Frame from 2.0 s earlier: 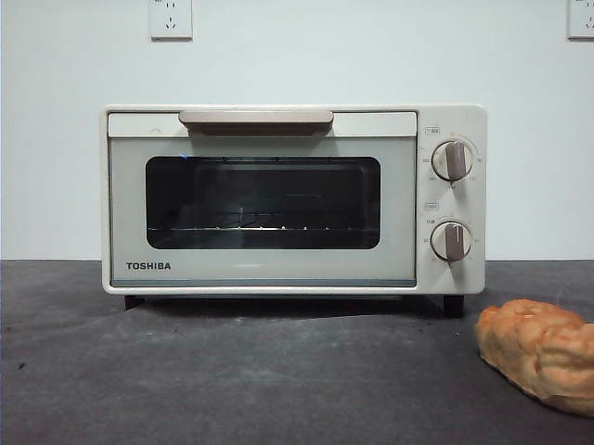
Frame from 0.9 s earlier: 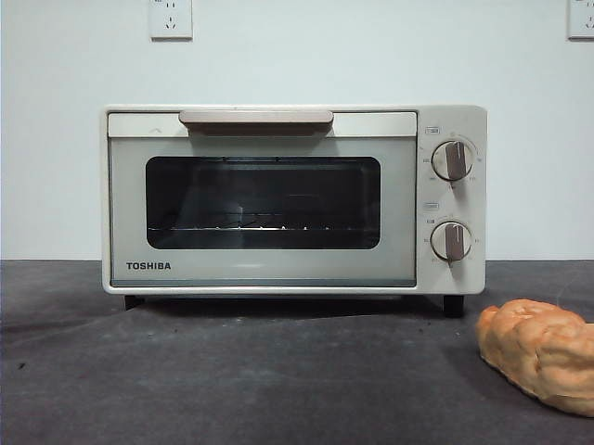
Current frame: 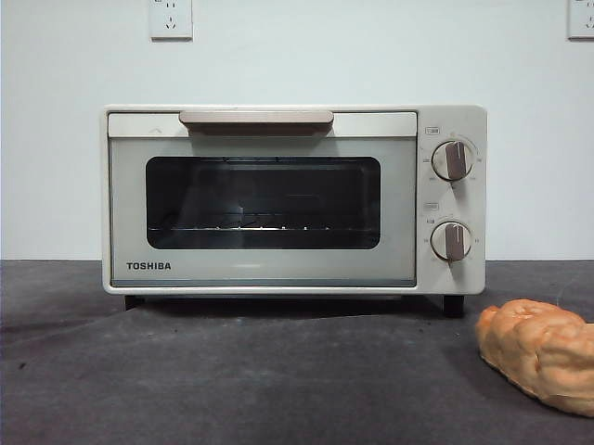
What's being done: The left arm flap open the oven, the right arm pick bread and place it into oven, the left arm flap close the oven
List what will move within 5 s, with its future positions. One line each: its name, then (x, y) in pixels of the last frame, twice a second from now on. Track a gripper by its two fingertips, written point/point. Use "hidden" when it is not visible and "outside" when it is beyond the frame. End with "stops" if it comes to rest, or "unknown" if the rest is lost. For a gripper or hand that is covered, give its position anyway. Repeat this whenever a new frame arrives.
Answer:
golden bread loaf: (548, 357) (548, 357) (548, 357) (546, 346) (543, 258) (544, 83) (542, 64) (541, 62) (541, 62) (518, 77) (448, 119)
oven door with glass window: (263, 198) (263, 198) (263, 198) (263, 198) (263, 198) (263, 198) (262, 199) (257, 208) (251, 297) (251, 309) (251, 309)
left gripper: outside outside outside outside outside (195, 63)/(201, 59) (240, 112)/(248, 109) (264, 139)/(272, 134) (250, 163)/(260, 159) (125, 102)/(135, 96) (9, 96)/(19, 91)
right gripper: outside (555, 114)/(592, 119) (522, 292)/(592, 286) (524, 366)/(592, 352) (533, 275)/(592, 268) (528, 93)/(592, 97) (527, 76)/(592, 81) (526, 74)/(592, 80) (526, 74)/(592, 80) (499, 87)/(574, 92) (423, 126)/(496, 130)

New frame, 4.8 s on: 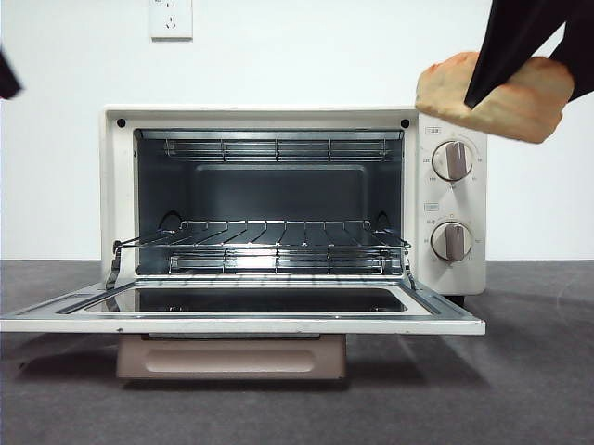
golden bread loaf: (495, 96) (390, 148) (305, 194) (299, 216) (297, 216) (297, 216) (297, 216) (297, 216) (297, 216) (298, 215) (301, 204)
oven door with glass window: (251, 309) (251, 309) (251, 309) (251, 309) (251, 309) (251, 309) (251, 309) (251, 309) (251, 309) (252, 306) (254, 262)
left gripper: (9, 96)/(19, 91) outside outside outside outside outside outside outside (39, 327)/(46, 320) (56, 341)/(63, 333) (77, 306)/(83, 297)
right gripper: (469, 105)/(548, 108) (366, 152)/(433, 157) (282, 197)/(340, 204) (272, 208)/(340, 220) (297, 120)/(380, 144) (407, 0)/(475, 28) (424, 0)/(494, 16) (431, 0)/(501, 21) stops

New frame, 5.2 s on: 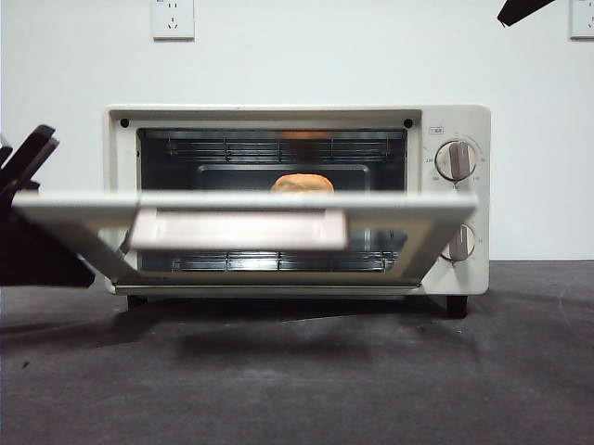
oven door with glass window: (254, 237) (260, 200) stops
left gripper: (87, 286)/(94, 276) (109, 219)/(115, 211) (116, 149)/(120, 140) (69, 33)/(76, 25) outside outside outside outside outside outside outside
right gripper: (432, 0)/(502, 21) (432, 0)/(502, 21) (432, 0)/(502, 21) (417, 0)/(488, 10) (407, 0)/(478, 3) outside outside outside outside outside outside

